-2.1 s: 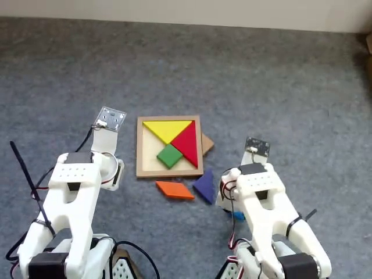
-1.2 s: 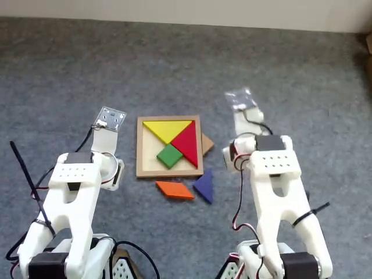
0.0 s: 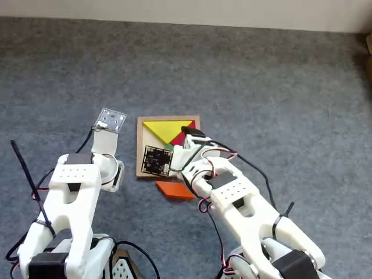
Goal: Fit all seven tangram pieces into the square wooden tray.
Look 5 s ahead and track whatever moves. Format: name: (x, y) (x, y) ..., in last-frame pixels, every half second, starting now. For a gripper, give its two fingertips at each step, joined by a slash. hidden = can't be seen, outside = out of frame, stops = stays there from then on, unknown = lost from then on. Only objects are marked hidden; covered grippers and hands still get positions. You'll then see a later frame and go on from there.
small blue triangle: hidden hidden (191, 145) hidden hidden (189, 149) (192, 161) (194, 173) (195, 180) (196, 182) (194, 183)
right gripper: (185, 158)/(183, 128) (189, 154)/(201, 133) (194, 153)/(211, 139) (192, 166)/(207, 152) (179, 160)/(195, 145) (190, 146)/(202, 138) (188, 147)/(200, 139) (187, 148)/(199, 140) (188, 155)/(201, 148) (183, 187)/(198, 175) (184, 191)/(200, 179)

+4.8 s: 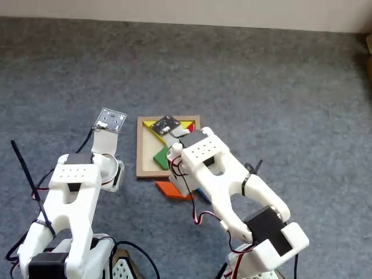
small blue triangle: (196, 183) (192, 183) hidden (176, 163) (174, 164) (171, 165) (171, 165) (173, 166) stops
right gripper: (185, 194)/(201, 180) (183, 187)/(197, 177) (176, 171)/(189, 163) (178, 168)/(191, 160) (178, 167)/(189, 159) (176, 166)/(186, 159) (176, 166)/(186, 159) (179, 165)/(187, 160) (175, 167)/(183, 162) (168, 170)/(176, 164) (176, 165)/(184, 160)

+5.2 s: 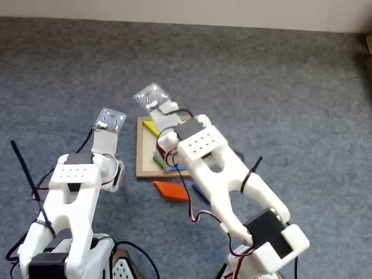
right gripper: (166, 166)/(174, 160) (184, 173)/(192, 168) (205, 150)/(213, 148) (199, 151)/(215, 147) (199, 148)/(216, 145) (198, 145)/(212, 141) (199, 144)/(212, 141) (196, 139)/(209, 136) (193, 134)/(206, 131) (195, 134)/(208, 131) (196, 128)/(209, 125)

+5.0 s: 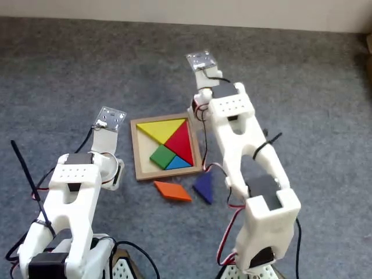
small tan triangle: hidden (166, 145) (149, 147) (147, 146) (149, 146) (154, 145) stops
left gripper: (108, 184)/(101, 183) (108, 184)/(101, 183) (106, 183)/(99, 182) (106, 183)/(99, 182) (106, 183)/(99, 182) (106, 183)/(99, 182) (106, 183)/(99, 182) (100, 182)/(93, 181) (91, 179)/(84, 180) (84, 178)/(77, 179) (84, 178)/(77, 179)
right gripper: (196, 128)/(209, 125) (158, 145)/(171, 145) (143, 145)/(156, 145) (141, 144)/(154, 143) (141, 144)/(156, 142) (148, 146)/(161, 143) (159, 144)/(172, 141) (168, 159)/(181, 152) (174, 186)/(187, 174) (169, 204)/(183, 186) (164, 205)/(176, 185)

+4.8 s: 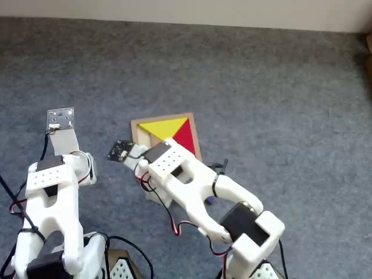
orange parallelogram: hidden hidden (173, 195) (172, 189) (173, 162) hidden (159, 158) (150, 160) (146, 162) stops
left gripper: (84, 178)/(77, 179) (84, 178)/(77, 179) (84, 178)/(77, 179) (84, 178)/(77, 179) (84, 178)/(77, 179) (83, 178)/(76, 179) (80, 178)/(73, 180) (80, 178)/(73, 180) (94, 176)/(86, 174) (130, 171)/(119, 161) (149, 173)/(137, 156)
right gripper: (164, 205)/(176, 185) (165, 205)/(177, 186) (166, 205)/(178, 187) (167, 200)/(177, 182) (168, 174)/(178, 157) (169, 171)/(169, 152) (164, 167)/(157, 148) (163, 170)/(158, 149) (188, 174)/(189, 157) (234, 173)/(246, 169) (254, 186)/(271, 185)

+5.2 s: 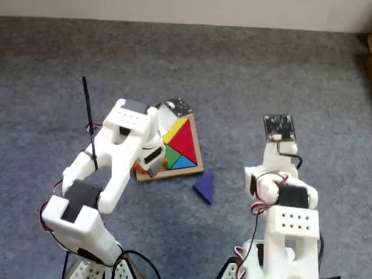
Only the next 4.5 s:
orange parallelogram: (148, 164) (145, 159) (148, 150) (149, 152) (148, 151) (146, 150) (144, 148) (141, 148) (139, 148) (136, 147)
left gripper: (153, 176)/(141, 156) (152, 168)/(141, 151) (155, 160)/(145, 143) (157, 159)/(147, 144) (157, 160)/(146, 144) (155, 159)/(144, 144) (154, 159)/(143, 143) (153, 156)/(141, 141) (152, 152)/(139, 138) (151, 148)/(136, 135)

